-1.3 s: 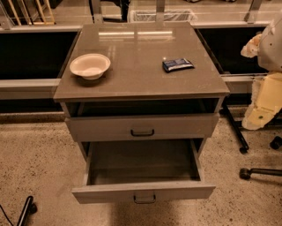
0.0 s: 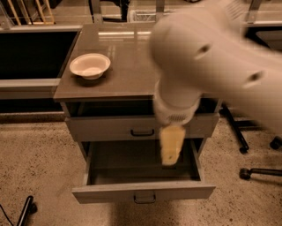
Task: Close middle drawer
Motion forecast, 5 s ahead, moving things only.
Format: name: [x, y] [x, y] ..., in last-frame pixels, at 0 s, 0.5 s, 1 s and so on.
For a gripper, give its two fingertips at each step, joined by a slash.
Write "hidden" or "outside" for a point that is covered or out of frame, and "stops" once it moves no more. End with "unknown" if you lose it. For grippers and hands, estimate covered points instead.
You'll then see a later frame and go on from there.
gray drawer with black handle: [144, 172] [144, 172] [144, 172] [144, 172] [144, 172] [144, 172] [144, 172] [144, 172] [144, 172] [144, 171] [143, 161]
robot gripper with yellow fingers: [169, 163]/[162, 112] [166, 174]/[159, 124] [164, 198]/[152, 144] [160, 216]/[146, 165] [151, 210]/[142, 178] [141, 204]/[138, 191] [139, 203]/[137, 197] [139, 203]/[138, 198] [139, 203]/[138, 199] [139, 208]/[138, 196] [142, 224]/[143, 175]

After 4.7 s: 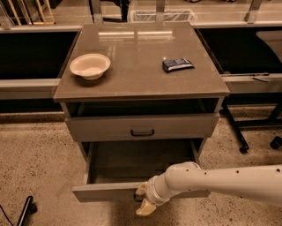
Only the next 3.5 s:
gray drawer with black handle: [144, 171] [143, 160] [143, 158] stops
robot gripper with yellow fingers: [138, 213]/[137, 193] [142, 224]/[143, 175] [139, 217]/[139, 179] [137, 207]/[137, 184] [142, 197]/[141, 182] [147, 187]/[146, 180] [148, 185]/[147, 178] [147, 187]/[148, 176]

